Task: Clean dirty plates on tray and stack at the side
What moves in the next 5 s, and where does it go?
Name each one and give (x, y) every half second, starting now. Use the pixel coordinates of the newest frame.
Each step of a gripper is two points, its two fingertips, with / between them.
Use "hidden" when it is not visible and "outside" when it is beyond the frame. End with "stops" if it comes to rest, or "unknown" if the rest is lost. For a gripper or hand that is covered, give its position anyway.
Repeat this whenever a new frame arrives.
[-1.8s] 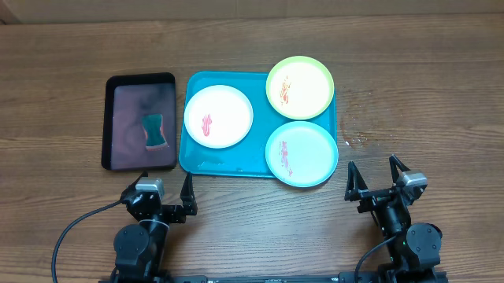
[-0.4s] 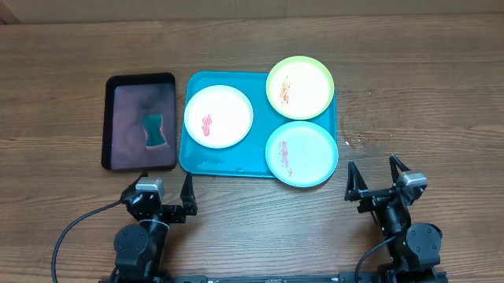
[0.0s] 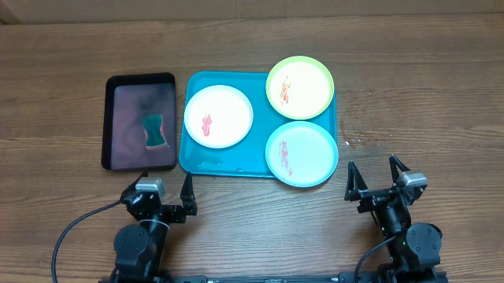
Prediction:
robot's left gripper: (148, 174)/(188, 174) (144, 173)/(186, 174) (146, 172)/(188, 175) (155, 166)/(198, 175) (146, 145)/(193, 153) (176, 124)/(225, 137) (218, 123)/(254, 138) (158, 115)/(181, 105) (152, 125)/(171, 117) (148, 126)/(165, 119) (151, 122)/(168, 116)
robot's right gripper: (352, 163)/(391, 158) (352, 163)/(391, 158) (351, 163)/(390, 157) (345, 167)/(383, 157) (353, 153)/(395, 140) (334, 115)/(372, 110) (318, 102)/(352, 102) (298, 99)/(326, 104) (283, 109)/(312, 112) stops

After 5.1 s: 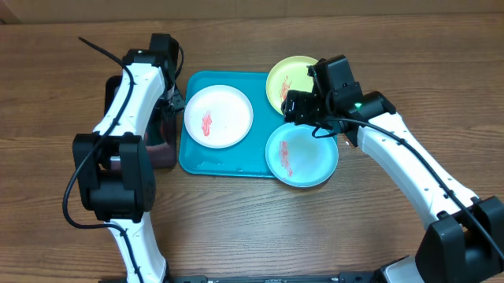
green and pink sponge: (154, 131) (154, 131) (154, 131) (155, 133) (155, 133) (155, 133) (155, 130) (155, 115) (176, 99) (196, 93) (201, 95)
robot's left gripper: (153, 121)/(168, 115) (150, 123)/(162, 113) (151, 137)/(162, 128) (150, 134)/(163, 128) (148, 134)/(165, 128) (150, 135)/(165, 130) (155, 132)/(157, 132) (152, 123)/(152, 123) (167, 84)/(167, 84) (199, 85)/(199, 85) (199, 83)/(199, 83)
robot's right gripper: (284, 109)/(313, 113) (284, 109)/(313, 113) (284, 109)/(313, 113) (286, 110)/(314, 114) (286, 111)/(315, 115) (286, 111)/(315, 115) (286, 111)/(315, 115) (286, 110)/(314, 114) (282, 101)/(300, 104) (261, 112)/(276, 114) (248, 119)/(263, 120)

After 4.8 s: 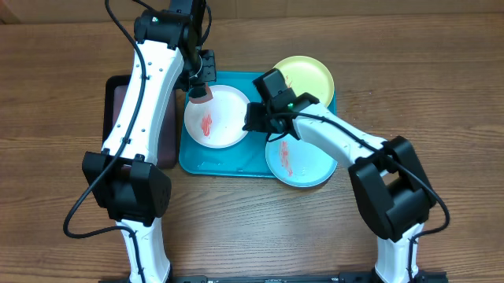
green and pink sponge: (200, 93) (202, 101) (204, 109) (207, 127) (218, 135) (221, 134) (208, 126) (216, 142) (221, 135) (212, 144) (215, 134)
white plate: (218, 116) (218, 119) (218, 122) (220, 123) (221, 123) (221, 123) (221, 124) (221, 133) stops
robot's left gripper: (199, 83)/(199, 83) (200, 81)/(200, 81) (204, 100)/(204, 100) (206, 121)/(206, 121) (221, 132)/(222, 132) (209, 125)/(209, 125) (202, 128)/(202, 128) (228, 138)/(228, 138) (214, 121)/(215, 121) (211, 139)/(211, 139) (229, 138)/(230, 138)
robot's right gripper: (248, 121)/(264, 122) (244, 117)/(257, 118) (253, 123)/(254, 123) (256, 125)/(256, 125) (256, 125)/(256, 125) (256, 125)/(256, 125) (256, 127)/(256, 127) (255, 137)/(255, 137) stops

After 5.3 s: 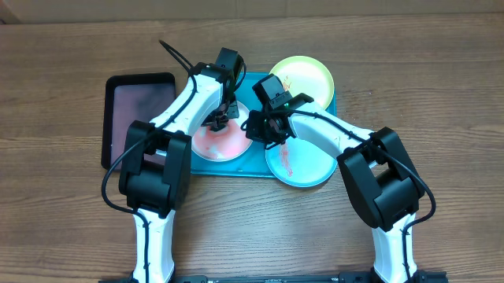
green and pink sponge: (218, 126) (208, 133) (209, 134) (213, 136) (225, 138) (213, 144) (211, 148) (214, 142) (204, 113) (197, 105) (194, 103)
white plate: (220, 130) (218, 136) (218, 136) (218, 136) (219, 135) (217, 136) (218, 135) (219, 132) (217, 131) (220, 131) (232, 125)
robot's left gripper: (214, 120)/(214, 120) (214, 138)/(214, 138) (235, 119)/(235, 119) (206, 135)/(206, 135) (238, 132)/(238, 132) (208, 139)/(208, 139) (211, 151)/(211, 151) (215, 139)/(215, 139) (201, 105)/(201, 105) (193, 97)/(194, 97) (190, 95)/(190, 95)
robot's right gripper: (253, 137)/(253, 137) (251, 140)/(251, 141) (254, 137)/(254, 137) (251, 140)/(251, 140) (252, 139)/(252, 139) (251, 139)/(251, 139) (251, 140)/(251, 140) (253, 138)/(253, 138) (251, 135)/(252, 135) (253, 127)/(253, 127) (269, 122)/(269, 122)

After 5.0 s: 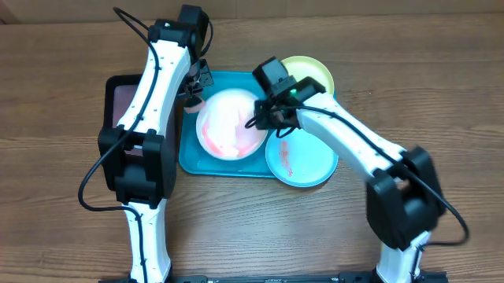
green and pink sponge: (194, 103) (187, 103) (187, 103) (187, 103) (187, 103) (187, 103) (187, 103) (187, 103) (187, 103) (187, 103) (198, 114)
white plate: (232, 124) (262, 106) (267, 87) (262, 76) (246, 96) (232, 130) (231, 134) (231, 134) (230, 131) (228, 122) (225, 121)
robot's left gripper: (189, 95)/(189, 95) (184, 95)/(184, 95) (184, 95)/(184, 95) (184, 95)/(184, 95) (184, 95)/(184, 95) (184, 95)/(184, 95) (184, 95)/(184, 95) (184, 95)/(184, 95) (184, 95)/(184, 95) (185, 95)/(185, 95) (208, 102)/(208, 102)
robot's right gripper: (270, 118)/(270, 118) (303, 105)/(303, 105) (300, 95)/(300, 95) (296, 87)/(296, 87) (285, 103)/(285, 103) (268, 132)/(269, 132) (245, 126)/(261, 121) (261, 118)/(274, 115) (258, 119)/(266, 117) (264, 119)/(264, 119) (259, 123)/(259, 123)

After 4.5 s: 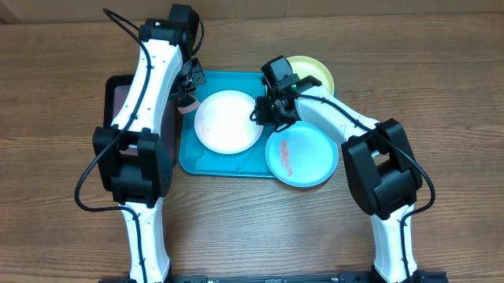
green and pink sponge: (187, 103) (198, 114) (207, 122) (211, 118) (218, 126) (216, 127) (202, 116) (199, 96) (186, 90) stops
white plate: (228, 122) (225, 121) (223, 119) (223, 119) (223, 119) (223, 119) (223, 122) (222, 125) (236, 115) (256, 105) (254, 89)
robot's left gripper: (185, 95)/(185, 95) (208, 102)/(208, 102) (207, 120)/(207, 120) (211, 109)/(211, 109) (227, 122)/(227, 122) (209, 117)/(209, 117) (199, 118)/(199, 118) (196, 85)/(196, 85) (184, 80)/(184, 80) stops
robot's right gripper: (264, 119)/(264, 119) (259, 123)/(259, 123) (259, 123)/(259, 123) (259, 123)/(259, 123) (259, 123)/(259, 123) (259, 123)/(259, 123) (260, 124)/(260, 124) (258, 128)/(258, 128) (276, 114)/(276, 114) (293, 103)/(293, 103) (286, 95)/(286, 95)

